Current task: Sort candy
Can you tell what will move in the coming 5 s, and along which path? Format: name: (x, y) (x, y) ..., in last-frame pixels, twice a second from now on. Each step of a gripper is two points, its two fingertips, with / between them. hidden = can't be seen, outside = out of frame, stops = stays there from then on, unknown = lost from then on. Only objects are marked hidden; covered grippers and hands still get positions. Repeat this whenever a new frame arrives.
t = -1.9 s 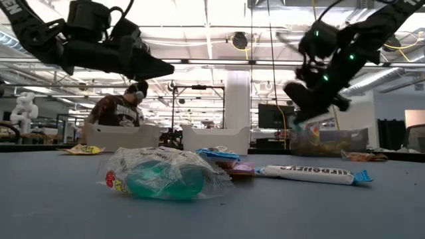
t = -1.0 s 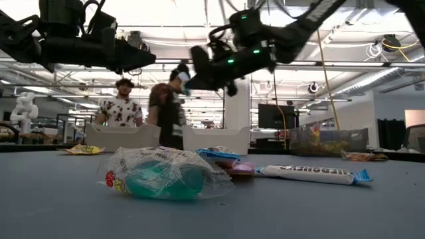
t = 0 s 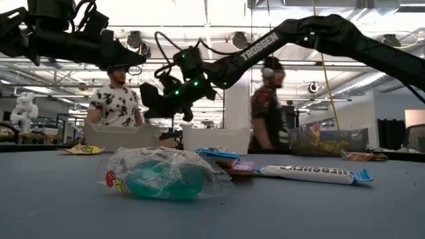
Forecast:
white and blue Hershey's bar: (218, 155) (218, 155) (218, 155) (218, 155) (218, 155) (218, 155) (222, 159) (227, 149) (224, 129) (226, 122) (219, 111)
yellow and red candy packet: (227, 168) (227, 168) (227, 168) (227, 168) (227, 168) (227, 168) (227, 170) (223, 165) (219, 137) (234, 155) (237, 154)
robot's left gripper: (143, 61)/(146, 59) (143, 61)/(146, 59) (143, 60)/(145, 58) (140, 55)/(141, 52) (144, 60)/(143, 57) (149, 67)/(147, 64) stops
robot's right gripper: (147, 114)/(147, 114) (145, 119)/(150, 121) (147, 105)/(148, 105) (157, 110)/(157, 110) (210, 90)/(210, 90) (234, 104)/(231, 111) (228, 151)/(221, 160) (222, 157)/(221, 158) (216, 97)/(216, 97) (212, 86)/(212, 86) (216, 87)/(216, 87)

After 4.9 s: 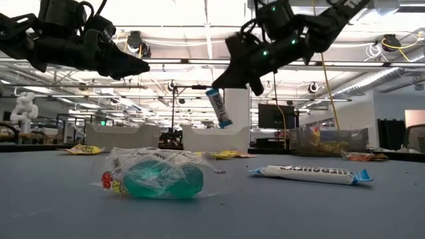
white and blue Hershey's bar: (219, 108) (217, 123) hidden hidden hidden hidden hidden hidden hidden hidden hidden
yellow candy packet: (212, 155) (212, 155) (212, 155) (212, 155) (212, 155) (212, 155) (231, 126) (280, 108) (316, 126) (323, 139) (321, 139)
robot's right gripper: (213, 85)/(213, 85) (214, 109)/(214, 109) (217, 120)/(219, 120) (226, 118)/(226, 118) (218, 138)/(223, 138) (215, 158)/(223, 158) (225, 130)/(226, 130) (303, 96)/(303, 96) (324, 123)/(324, 123) (329, 139)/(331, 138) (320, 124)/(326, 122)

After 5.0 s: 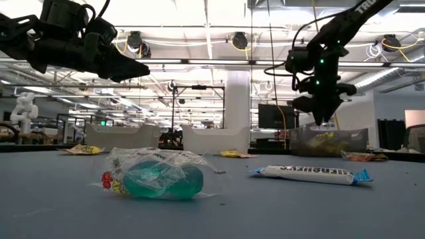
orange candy in clear wrapper: hidden hidden hidden hidden hidden (414, 161) (303, 125) (216, 83) (196, 68) (192, 57) (192, 51)
robot's left gripper: (149, 71)/(147, 68) (149, 72)/(147, 69) (153, 75)/(150, 72) (155, 77)/(152, 74) (156, 76)/(153, 73) (156, 76)/(153, 73) (159, 75)/(157, 72) (172, 77)/(171, 74) (189, 72)/(188, 68) (192, 70)/(190, 60) (197, 62)/(196, 55)
robot's right gripper: (320, 124)/(326, 122) (323, 135)/(323, 135) (306, 102)/(306, 102) (359, 111)/(360, 111) outside outside (300, 124)/(300, 125) (208, 73)/(208, 73) (196, 57)/(196, 57) (194, 45)/(194, 45) (194, 44)/(194, 44)

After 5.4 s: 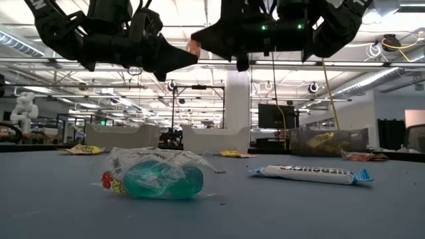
orange candy in clear wrapper: (193, 48) (168, 70) (135, 100) (132, 125) hidden hidden hidden hidden hidden hidden hidden
silvery wrapped candy: hidden hidden hidden hidden hidden hidden hidden hidden (157, 145) (176, 124) (198, 107)
robot's left gripper: (197, 59)/(196, 59) (168, 80)/(168, 80) (130, 105)/(130, 105) (126, 129)/(127, 129) (125, 126)/(128, 128) (138, 100)/(138, 101) (141, 125)/(141, 125) (145, 152)/(147, 155) (149, 153)/(150, 154) (189, 115)/(190, 115) (200, 107)/(201, 107)
robot's right gripper: (193, 37)/(196, 43) (212, 26)/(218, 35) (214, 31)/(219, 39) (214, 36)/(220, 43) (215, 39)/(220, 46) (221, 48)/(222, 49) (228, 57)/(228, 57) (228, 58)/(229, 58) stops

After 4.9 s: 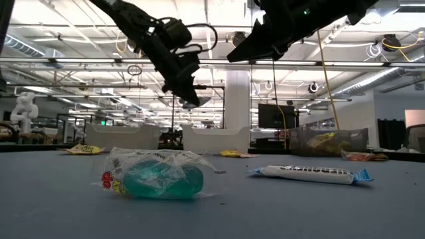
yellow and red candy packet: (237, 154) (237, 154) (237, 154) (237, 154) (237, 154) (236, 154) (235, 148) (248, 122) (294, 116) (316, 132) (321, 140)
silvery wrapped candy: (195, 103) (209, 123) hidden hidden hidden hidden hidden hidden hidden hidden hidden
robot's left gripper: (196, 103)/(197, 103) (208, 123)/(209, 122) (201, 127)/(204, 127) (209, 114)/(209, 114) (204, 92)/(205, 92) (188, 92)/(188, 92) stops
robot's right gripper: (229, 60)/(229, 60) (234, 72)/(235, 73) (238, 82)/(238, 82) (244, 91)/(245, 91) (259, 124)/(260, 124) (239, 144)/(248, 144) (237, 159)/(242, 158) (247, 124)/(247, 124) (310, 110)/(310, 110) (315, 132)/(318, 131) (309, 111)/(316, 110)

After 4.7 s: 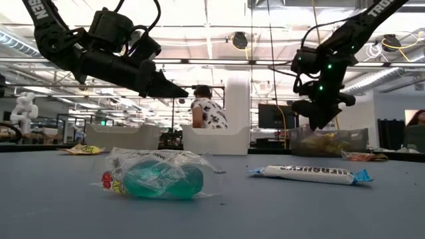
white and blue Hershey's bar: hidden hidden hidden hidden hidden hidden (408, 84) (339, 99) (246, 114) (226, 119) (224, 128)
robot's left gripper: (188, 94)/(188, 94) (188, 94)/(188, 94) (188, 94)/(188, 94) (188, 94)/(188, 94) (187, 96)/(187, 96) (187, 98)/(187, 98) (186, 100)/(186, 100) (186, 100)/(186, 100) (184, 104)/(184, 104) (180, 111)/(180, 111) (180, 111)/(180, 111)
robot's right gripper: (313, 131)/(320, 129) (304, 101)/(309, 102) (354, 105)/(354, 110) outside outside outside outside (303, 109)/(303, 108) (235, 113)/(235, 113) (218, 117)/(218, 117) (215, 119)/(215, 119)

